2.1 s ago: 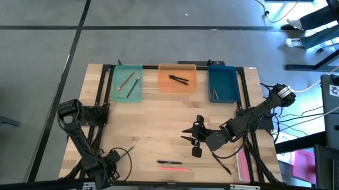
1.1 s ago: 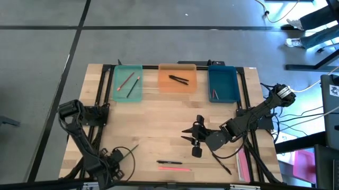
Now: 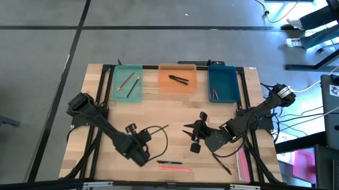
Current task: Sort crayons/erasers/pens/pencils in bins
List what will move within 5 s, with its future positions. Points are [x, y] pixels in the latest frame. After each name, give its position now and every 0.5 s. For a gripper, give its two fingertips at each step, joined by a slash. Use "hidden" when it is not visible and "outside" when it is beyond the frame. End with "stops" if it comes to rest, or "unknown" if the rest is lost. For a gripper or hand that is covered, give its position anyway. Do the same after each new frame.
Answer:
green pencil with pink eraser: [154, 132] [151, 113] [147, 92] hidden hidden hidden hidden hidden [131, 83] [129, 83] [128, 83]
robot's left gripper: [143, 139]/[144, 139] [139, 119]/[139, 120] [135, 99]/[135, 100] [130, 87]/[130, 88] [127, 86]/[127, 87] [129, 88]/[129, 88] [127, 89]/[128, 89] [125, 87]/[125, 87] [123, 87]/[123, 87] [123, 91]/[123, 91] [123, 90]/[125, 91]
robot's right gripper: [182, 130]/[184, 126] [186, 125]/[187, 121] [187, 124]/[189, 120] [186, 124]/[188, 120] [185, 117]/[187, 113] [181, 111]/[183, 107] stops

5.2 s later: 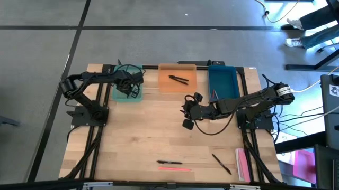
robot's left gripper: [123, 90]/[125, 91] [126, 83]/[128, 85] [141, 94]/[142, 96] [152, 120]/[152, 122] [153, 121]/[152, 123] [153, 124]/[152, 126] stops
robot's right gripper: [180, 111]/[182, 107] [188, 116]/[189, 112] [206, 134]/[208, 131] [219, 155]/[222, 153] [220, 164]/[223, 162] [222, 166]/[225, 164] [222, 166]/[225, 164] [222, 167]/[225, 164] [222, 165]/[224, 163] [222, 164]/[223, 163] [220, 161]/[221, 161]

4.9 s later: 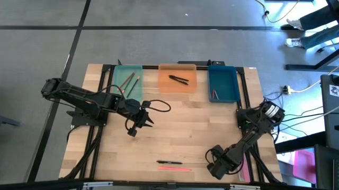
robot's left gripper: [153, 124]/[152, 126] [153, 124]/[152, 126] [153, 122]/[152, 124] [154, 119]/[153, 121] [155, 114]/[154, 117] [151, 106]/[152, 108] [150, 100]/[151, 103] [149, 94]/[150, 97] stops
robot's right gripper: [221, 163]/[222, 162] [217, 157]/[219, 156] [215, 153]/[216, 153] [206, 144]/[207, 144] [197, 131]/[198, 130] [183, 106]/[184, 105] [177, 82]/[178, 81] [173, 75]/[174, 74] [178, 80]/[178, 79] stops

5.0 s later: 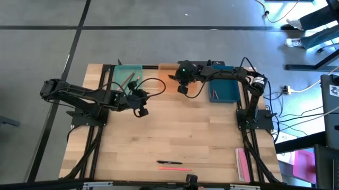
robot's left gripper: [149, 94]/[150, 96] [149, 94]/[150, 96] [149, 94]/[150, 96] [148, 95]/[149, 97] [149, 117]/[148, 120] [144, 136]/[143, 139] [141, 142]/[140, 144] stops
robot's right gripper: [178, 81]/[179, 79] [178, 81]/[179, 79] [178, 81]/[179, 79] [179, 83]/[179, 79] [177, 116]/[177, 112] [176, 149]/[175, 145] [173, 167]/[172, 163] [173, 167]/[172, 163] [173, 162]/[172, 158] [174, 160]/[173, 157] [173, 157]/[173, 155]

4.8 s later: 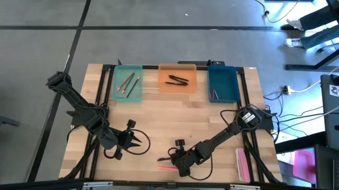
black pen: [169, 158] [166, 152] [163, 141] [165, 114] [169, 89] [174, 80] stops
robot's left gripper: [141, 143]/[140, 145] [141, 143]/[140, 145] [141, 143]/[140, 145] [141, 142]/[140, 144] [146, 124]/[146, 127] [148, 112]/[149, 114] [147, 104]/[147, 106] [146, 104]/[147, 106] [147, 113]/[147, 115] [144, 130]/[143, 133] [145, 142]/[144, 144]
robot's right gripper: [174, 158]/[173, 156] [171, 155]/[171, 153] [165, 142]/[165, 141] [167, 113]/[167, 111] [171, 90]/[171, 88] [178, 80]/[178, 79] [180, 79]/[180, 77] [179, 79]/[180, 76] [178, 92]/[178, 89] [179, 125]/[178, 121] [185, 146]/[184, 141]

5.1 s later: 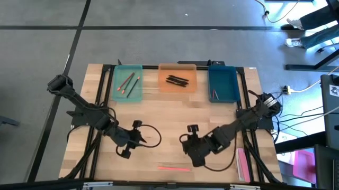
robot's left gripper: [146, 143]/[145, 145] [149, 146]/[148, 150] [152, 158]/[151, 162] [155, 157]/[154, 160] [158, 160]/[157, 164] [160, 164]/[159, 167] stops
robot's right gripper: [186, 147]/[185, 143] [187, 152]/[187, 147] [187, 152]/[187, 148] [187, 152]/[187, 148] [187, 152]/[187, 147] [187, 152]/[187, 147] [187, 152]/[187, 147] [187, 152]/[187, 148] [188, 155]/[188, 150] stops

